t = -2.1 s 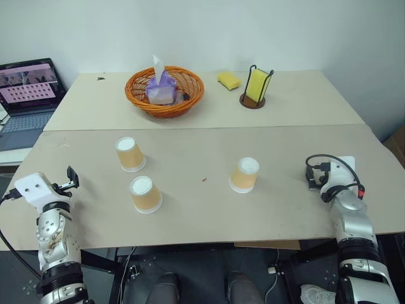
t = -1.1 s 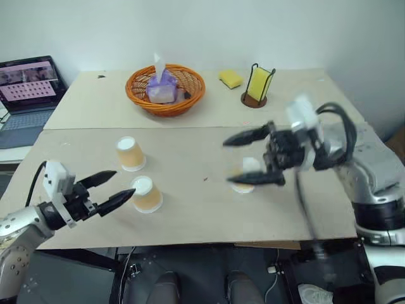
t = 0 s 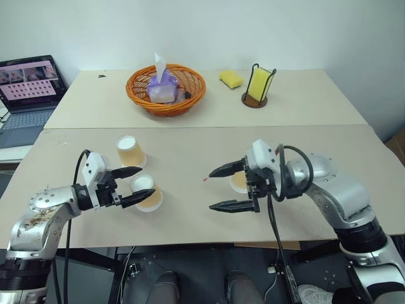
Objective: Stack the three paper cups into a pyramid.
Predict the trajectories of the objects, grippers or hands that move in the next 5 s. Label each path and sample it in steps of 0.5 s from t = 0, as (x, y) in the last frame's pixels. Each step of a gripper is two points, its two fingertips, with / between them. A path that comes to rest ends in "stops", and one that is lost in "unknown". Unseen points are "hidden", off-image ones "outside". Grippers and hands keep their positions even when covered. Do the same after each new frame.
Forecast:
tan paper cup: (146, 194) (143, 188) (167, 166) (196, 172) (202, 173) stops
tan paper cup: (131, 154) (131, 154) (131, 154) hidden hidden (131, 154) (135, 152) (138, 150) (139, 149) (141, 148) (144, 150)
left gripper: (142, 168)/(156, 190) (143, 168)/(152, 182) (166, 145)/(176, 160) (202, 153)/(206, 168) (210, 152)/(214, 170) (190, 117)/(204, 136) (141, 125)/(166, 130) (122, 148)/(148, 147) (125, 146)/(151, 145) (129, 140)/(153, 138) (133, 141)/(155, 140)
right gripper: (208, 176)/(209, 207) (209, 175)/(209, 206) (211, 170)/(208, 201) (210, 167)/(205, 196) (210, 165)/(204, 194) (211, 164)/(205, 192) (215, 159)/(206, 185) (216, 156)/(207, 180) stops

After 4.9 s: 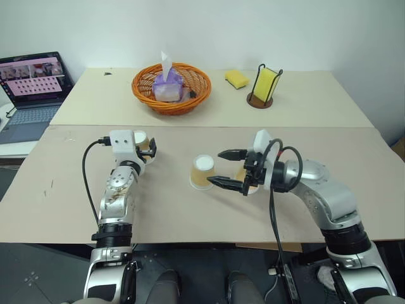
tan paper cup: (202, 172) (202, 172) (206, 173) (218, 174) stops
tan paper cup: (142, 148) (153, 156) (167, 170) (189, 173) stops
left gripper: (130, 140)/(153, 138) (143, 143)/(163, 149) (162, 154)/(177, 167) (189, 158)/(199, 173) (189, 158)/(199, 173) (187, 159)/(201, 179) (185, 155)/(193, 175) (189, 148)/(194, 172) (187, 147)/(192, 172) (185, 146)/(190, 171) (185, 145)/(190, 170)
right gripper: (218, 155)/(206, 179) (219, 156)/(208, 179) (224, 157)/(211, 179) (230, 156)/(216, 177) (230, 156)/(217, 177) (230, 157)/(216, 177) (230, 158)/(216, 178) (254, 140)/(239, 162) (258, 148)/(245, 170) (263, 156)/(251, 178) (254, 157)/(244, 178)

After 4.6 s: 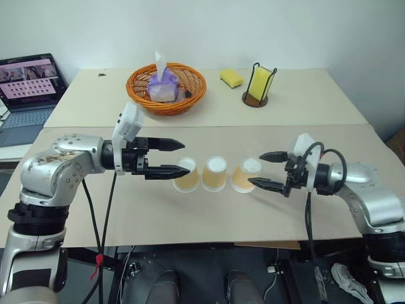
tan paper cup: (246, 175) (246, 175) (246, 175) (245, 175) (231, 153) (209, 127) (197, 144) (199, 147) stops
left gripper: (185, 146)/(190, 171) (184, 145)/(190, 170) (183, 144)/(190, 169) (183, 146)/(189, 171) (184, 148)/(190, 173) (185, 151)/(191, 176) (183, 152)/(190, 176) (182, 152)/(189, 177) (182, 153)/(189, 177) (161, 147)/(173, 167) (110, 133)/(134, 142)
right gripper: (259, 157)/(248, 179) (252, 156)/(242, 177) (247, 156)/(238, 175) (246, 157)/(239, 173) (230, 132)/(225, 151) (205, 102)/(203, 124) (191, 121)/(190, 139) (193, 124)/(192, 144) (193, 122)/(192, 144) (224, 117)/(217, 136) (302, 111)/(281, 126)

